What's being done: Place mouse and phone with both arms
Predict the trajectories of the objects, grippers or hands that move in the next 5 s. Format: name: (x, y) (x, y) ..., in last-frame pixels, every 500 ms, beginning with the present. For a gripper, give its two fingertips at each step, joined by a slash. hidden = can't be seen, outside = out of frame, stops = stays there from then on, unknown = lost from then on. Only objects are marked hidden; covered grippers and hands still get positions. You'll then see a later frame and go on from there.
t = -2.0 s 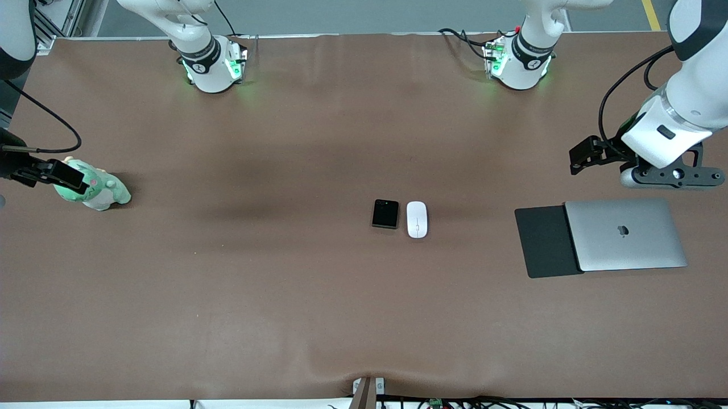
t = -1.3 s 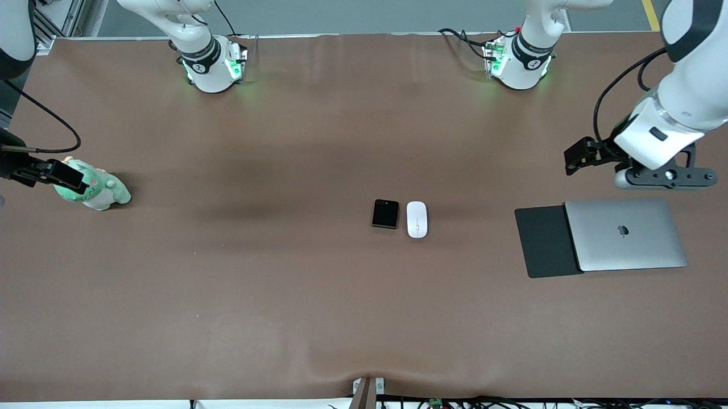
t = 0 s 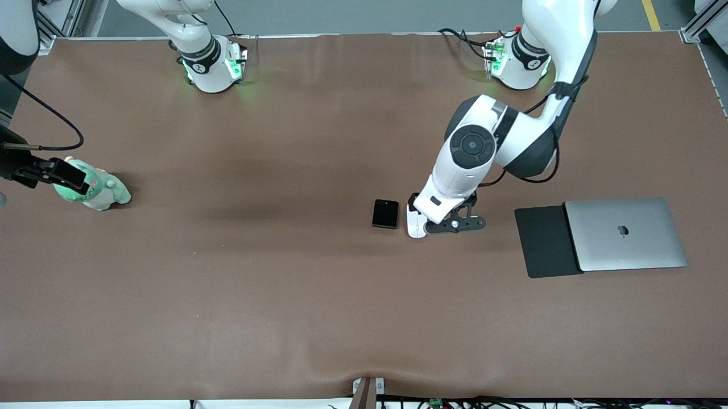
white computer mouse: (417, 219) (417, 219) (417, 219) (417, 219) (417, 219) (417, 219) (418, 219) (419, 221) (461, 223) (510, 230) (551, 237)
robot's left gripper: (420, 210)/(454, 207) (407, 209)/(438, 207) (405, 218)/(434, 215) (405, 219)/(434, 215) (402, 219)/(430, 215) (402, 218)/(430, 214) (406, 219)/(424, 216) (408, 220)/(427, 217) (447, 219)/(467, 215) (504, 228)/(524, 225) (543, 236)/(563, 233)
robot's right gripper: (39, 184)/(85, 190) (37, 184)/(83, 190) (37, 184)/(83, 190) (39, 185)/(86, 190) (45, 185)/(92, 189) (85, 184)/(131, 183) (127, 189)/(169, 185) (192, 196)/(232, 189) (247, 203)/(284, 195) (315, 201)/(349, 199) (363, 200)/(393, 200)

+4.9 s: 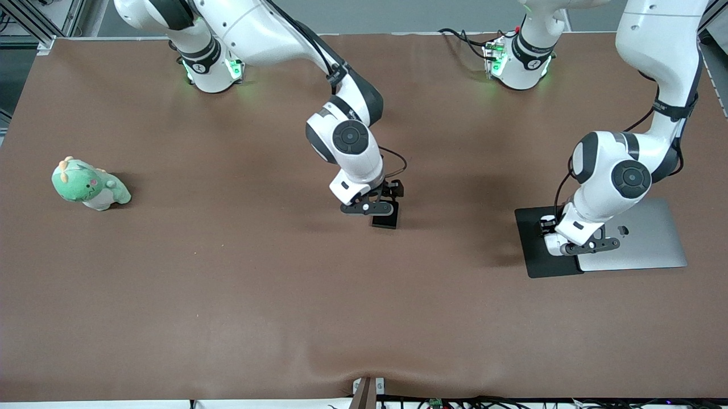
small black phone: (386, 214) (386, 214) (386, 214) (386, 214) (383, 216) (371, 224) (329, 238) (254, 260) (190, 257) (151, 246) (138, 230)
robot's left gripper: (541, 235)/(561, 232) (544, 242)/(563, 240) (541, 244)/(560, 242) (538, 243)/(557, 241) (532, 246)/(562, 244) (552, 234)/(588, 232) (579, 194)/(623, 191) (598, 161)/(647, 159) (597, 154)/(645, 152) (589, 150)/(637, 150) (589, 151)/(636, 150)
robot's right gripper: (362, 199)/(392, 199) (366, 203)/(395, 205) (367, 206)/(396, 208) (371, 207)/(399, 210) (373, 211)/(396, 213) (361, 217)/(384, 222) (316, 232)/(343, 239) (240, 252)/(268, 257) (173, 254)/(201, 259) (134, 238)/(161, 242) (133, 221)/(158, 224)

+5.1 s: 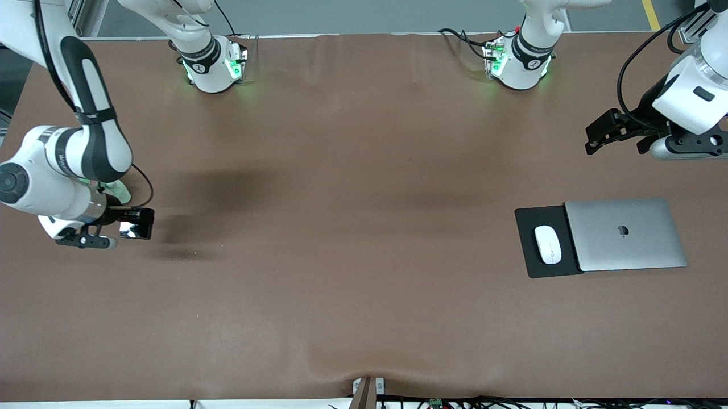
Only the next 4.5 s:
small black phone: (136, 224) (142, 214) (151, 207) (151, 207) (157, 207) stops
robot's right gripper: (125, 218)/(150, 220) (130, 209)/(153, 210) (142, 202)/(164, 203) (136, 202)/(159, 204) (139, 201)/(164, 203) (146, 207)/(175, 209) (124, 216)/(157, 217) (69, 215)/(109, 217) (15, 178)/(62, 182) (10, 176)/(57, 180)

